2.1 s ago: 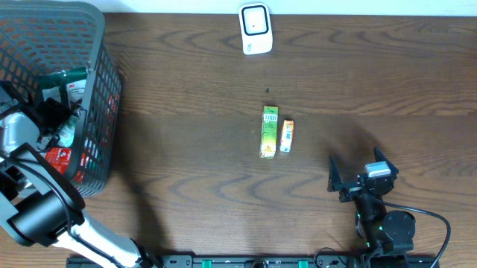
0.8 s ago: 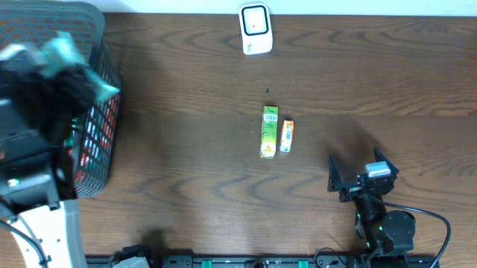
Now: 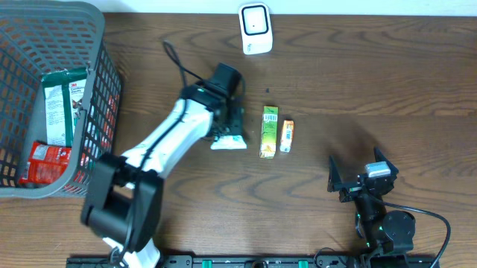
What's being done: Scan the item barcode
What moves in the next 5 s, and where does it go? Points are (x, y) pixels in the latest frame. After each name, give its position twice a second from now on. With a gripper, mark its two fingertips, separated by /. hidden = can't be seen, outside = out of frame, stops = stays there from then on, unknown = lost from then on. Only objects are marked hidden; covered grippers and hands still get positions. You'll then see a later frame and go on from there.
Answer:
light teal packet: (230, 125) (240, 138) stops
robot's left gripper: (220, 128)/(235, 128) (228, 132)/(253, 132) (234, 133)/(243, 133) (234, 136)/(243, 136) (234, 139)/(249, 140) (189, 78)/(213, 74) (32, 98)/(54, 73) (34, 152)/(47, 121) (45, 169)/(59, 142) (55, 172)/(63, 155) (46, 156)/(47, 155)

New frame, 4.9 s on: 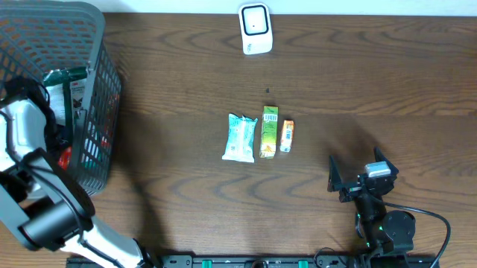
red snack bag: (51, 161) (52, 146) (54, 138) hidden (57, 156) (57, 156) (57, 154) (23, 109) (70, 68) (187, 91) (216, 104)
robot's left gripper: (51, 161)/(52, 160) (5, 128)/(5, 127) (35, 101)/(36, 100) (21, 116)/(40, 86) (27, 144)/(41, 116) (54, 152)/(70, 130) (61, 148)/(65, 143) (34, 121)/(35, 119) (74, 82)/(75, 80) (196, 105)/(197, 104) (218, 105)/(219, 105)

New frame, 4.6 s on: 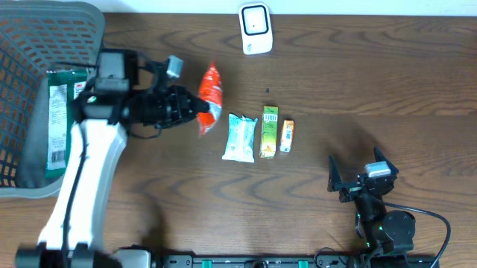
red snack bag: (210, 98) (217, 106) (218, 114) (213, 114) (208, 114) (203, 116) (203, 116) (203, 116) (203, 116) (205, 118) (205, 124)
robot's left gripper: (206, 107)/(207, 107) (218, 107)/(219, 107) (215, 125)/(216, 124) (207, 121)/(209, 120) (195, 127)/(201, 123) (183, 123)/(190, 119) (197, 115)/(198, 114) (202, 114)/(203, 113) (198, 125)/(200, 125) (196, 112)/(197, 112) (202, 123)/(203, 122)

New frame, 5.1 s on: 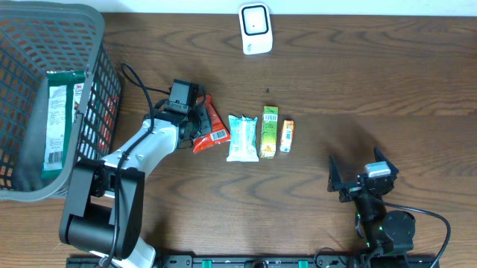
red snack bag: (205, 125) (205, 125) (205, 125) (206, 124) (207, 125) (207, 125) (209, 125) (214, 125) stops
robot's left gripper: (199, 126)/(201, 126) (197, 107)/(200, 106) (194, 108)/(197, 107) (204, 112)/(205, 112) (204, 97)/(206, 96) (183, 108)/(185, 108) (182, 114)/(184, 114) (196, 118)/(197, 118) (182, 89)/(192, 87) (13, 62)/(49, 37) (13, 107)/(49, 87)

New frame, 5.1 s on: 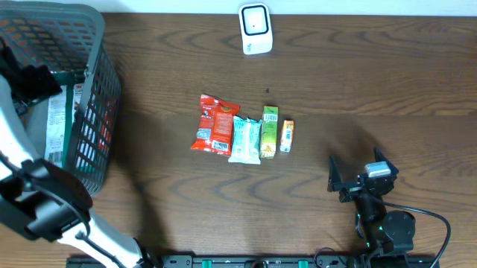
robot's left gripper: (20, 111)/(56, 93) (50, 132)/(83, 119) (57, 132)/(87, 119) (71, 126)/(78, 123) (68, 115)/(69, 114) (45, 115)/(74, 102) (51, 122)/(82, 112) (54, 126)/(84, 116) (54, 126)/(84, 115) (51, 125)/(81, 114) (49, 127)/(79, 116)

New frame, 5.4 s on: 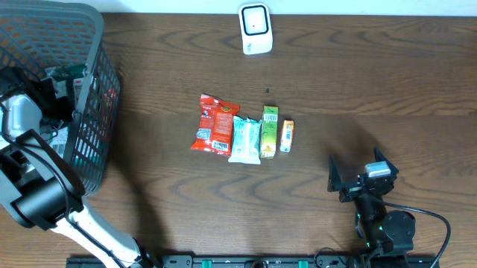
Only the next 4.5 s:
robot's left gripper: (65, 122)/(74, 118) (64, 115)/(65, 115) (23, 83)/(24, 82) outside/(1, 65) (85, 83)/(86, 82) (151, 103)/(152, 103) outside/(34, 44) outside/(27, 83) (34, 126)/(62, 109) (55, 126)/(86, 115)

